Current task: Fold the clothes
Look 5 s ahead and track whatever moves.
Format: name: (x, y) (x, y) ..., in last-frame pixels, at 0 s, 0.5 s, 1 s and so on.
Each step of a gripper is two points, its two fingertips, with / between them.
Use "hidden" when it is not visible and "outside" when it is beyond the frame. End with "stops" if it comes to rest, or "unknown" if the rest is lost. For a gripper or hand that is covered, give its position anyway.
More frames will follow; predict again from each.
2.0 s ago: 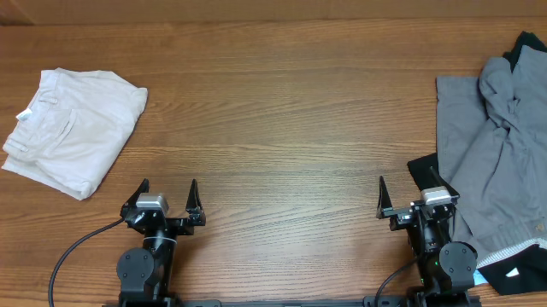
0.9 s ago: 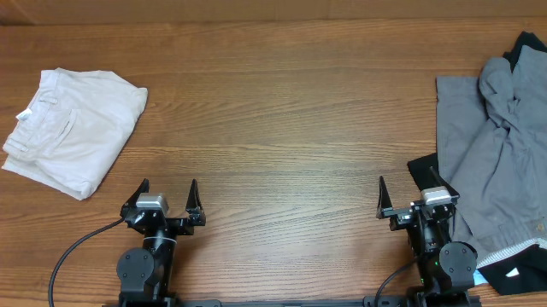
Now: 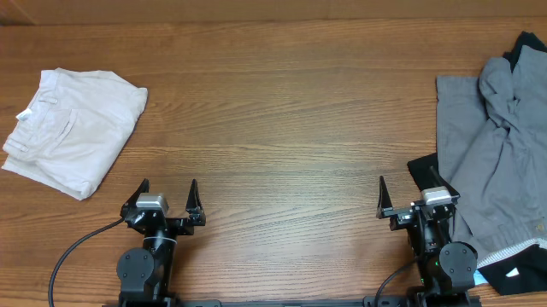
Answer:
gray shorts: (501, 155) (501, 155) (501, 155) (501, 155) (501, 155) (501, 155) (501, 155) (499, 154) (489, 147) (479, 140) (444, 130)
robot's left gripper: (149, 181)/(194, 181) (148, 184)/(194, 185) (136, 178)/(185, 176) (138, 169)/(187, 165) (141, 167)/(189, 163) (142, 167)/(189, 162) (142, 167)/(189, 161) (142, 166)/(190, 160) stops
robot's right gripper: (382, 177)/(429, 169) (395, 170)/(442, 168) (403, 133)/(452, 137) (415, 77)/(459, 86) (424, 98)/(462, 109) (426, 93)/(463, 104) (425, 93)/(461, 104) (440, 96)/(459, 102) (452, 98)/(452, 98) (473, 52)/(474, 52) (323, 26)/(324, 26)

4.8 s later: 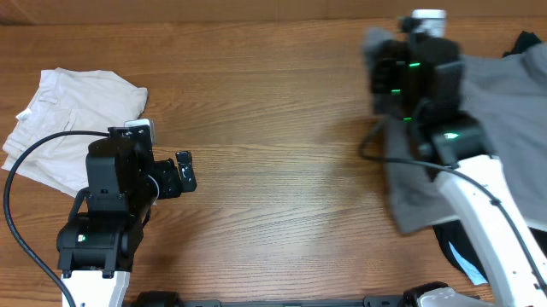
gray shorts: (473, 136) (402, 120) (376, 114) (376, 114) (376, 114) (338, 121) (277, 132) (264, 135) stops
robot's left gripper: (142, 162)/(190, 156) (142, 162)/(190, 156) (166, 162)/(208, 155) (243, 176)/(279, 169) (299, 194)/(314, 189) (240, 181)/(240, 181) (143, 124)/(180, 98) (172, 211)/(211, 192) (181, 234)/(217, 213) (188, 241)/(222, 217) (197, 241)/(224, 211)
robot's right gripper: (380, 44)/(381, 44) (290, 29)/(313, 27) (379, 60)/(424, 67) (412, 78)/(459, 90) (412, 80)/(459, 92) (414, 85)/(460, 97) (412, 94)/(459, 106) (394, 127)/(437, 140) (374, 159)/(411, 175) (371, 171)/(400, 191) (374, 168)/(393, 189)

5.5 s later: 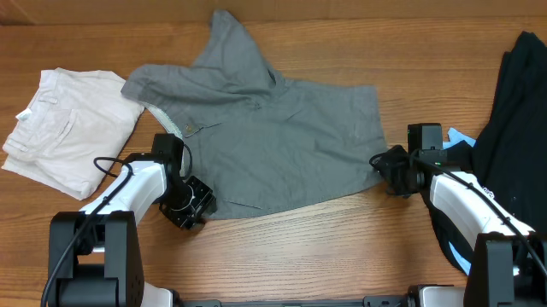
gray shorts: (264, 135) (262, 135) (267, 122) (295, 124) (318, 122) (323, 77) (325, 72) (317, 45) (335, 28) (321, 90) (298, 122)
robot's left gripper: (204, 222)/(213, 210) (204, 213)/(204, 213) (207, 179)/(207, 179) (209, 142)/(209, 142) (184, 102)/(184, 102) (173, 26)/(173, 26) (182, 24)/(182, 24) outside outside (209, 115)/(209, 114) (212, 177)/(212, 177)
robot's right gripper: (378, 162)/(388, 173) (384, 171)/(384, 171) (426, 158)/(426, 158) (497, 101)/(497, 101) (498, 81)/(498, 81) (534, 24)/(534, 24) (527, 30)/(527, 30) outside outside (474, 107)/(474, 107) (456, 152)/(456, 152)

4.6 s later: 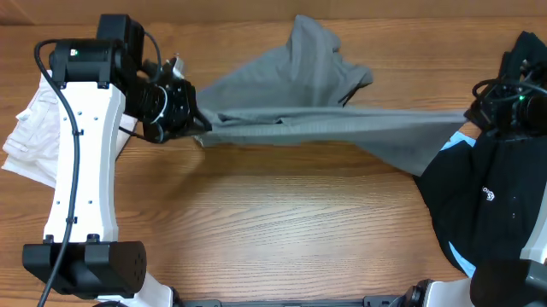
gray shorts: (316, 106) (293, 126) (285, 145) (278, 152) (272, 159) (268, 164) stops
robot's left gripper: (207, 128)/(207, 128) (213, 192)/(213, 191) (198, 222)/(198, 222) (189, 228)/(189, 228) (162, 202)/(162, 202) stops
robot's right gripper: (471, 116)/(471, 116) (449, 164)/(449, 164) (434, 182)/(434, 182) (449, 154)/(449, 154) (432, 116)/(438, 119) (400, 181)/(411, 188) (349, 242)/(358, 250) (331, 279)/(355, 286) (328, 283)/(354, 290) (324, 282)/(351, 289) (311, 277)/(339, 283)

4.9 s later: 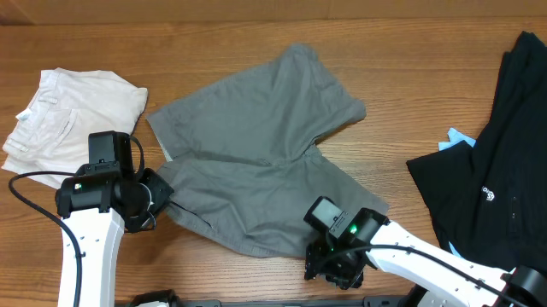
gray shorts: (268, 164) (268, 164) (270, 163) (271, 150) (274, 135) (269, 126) (258, 121) (258, 115) stops
robot's left gripper: (163, 203)/(163, 202) (163, 202)/(163, 202) (166, 202)/(166, 202) (165, 213)/(165, 213) (180, 172)/(180, 171) (165, 146)/(165, 146) (160, 136)/(160, 136) (161, 124)/(162, 123) (151, 117)/(160, 101) (201, 143)/(218, 131) (200, 155)/(218, 144)
robot's right gripper: (308, 277)/(335, 282) (331, 267)/(342, 272) (347, 279)/(347, 279) (354, 199)/(354, 199) (373, 123)/(373, 124) (357, 55)/(357, 55) (338, 59)/(338, 59) (327, 47)/(334, 45) (347, 60)/(377, 56) (350, 102)/(375, 113) (338, 110)/(358, 123)

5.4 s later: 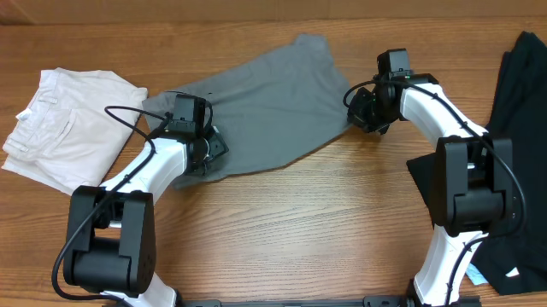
gray shorts: (254, 114) (275, 125) (282, 128) (287, 130) (293, 132) (292, 135) (270, 136) (262, 129) (261, 124) (262, 124) (270, 119)
robot's left gripper: (199, 157)/(218, 145) (202, 166)/(221, 157) (173, 162)/(198, 151) (163, 155)/(199, 136) (177, 163)/(205, 148) (198, 150)/(198, 150) (178, 129)/(179, 129) (196, 97)/(196, 97) (212, 84)/(212, 84) (211, 85)/(211, 85) (227, 81)/(227, 81)
robot's right gripper: (352, 119)/(353, 120) (380, 145)/(380, 145) (408, 122)/(429, 138) (408, 119)/(435, 136) (406, 123)/(433, 140) (406, 124)/(433, 141) (367, 105)/(367, 105) (274, 145)/(274, 145) (231, 170)/(231, 170) (293, 130)/(293, 130) (348, 148)/(348, 148)

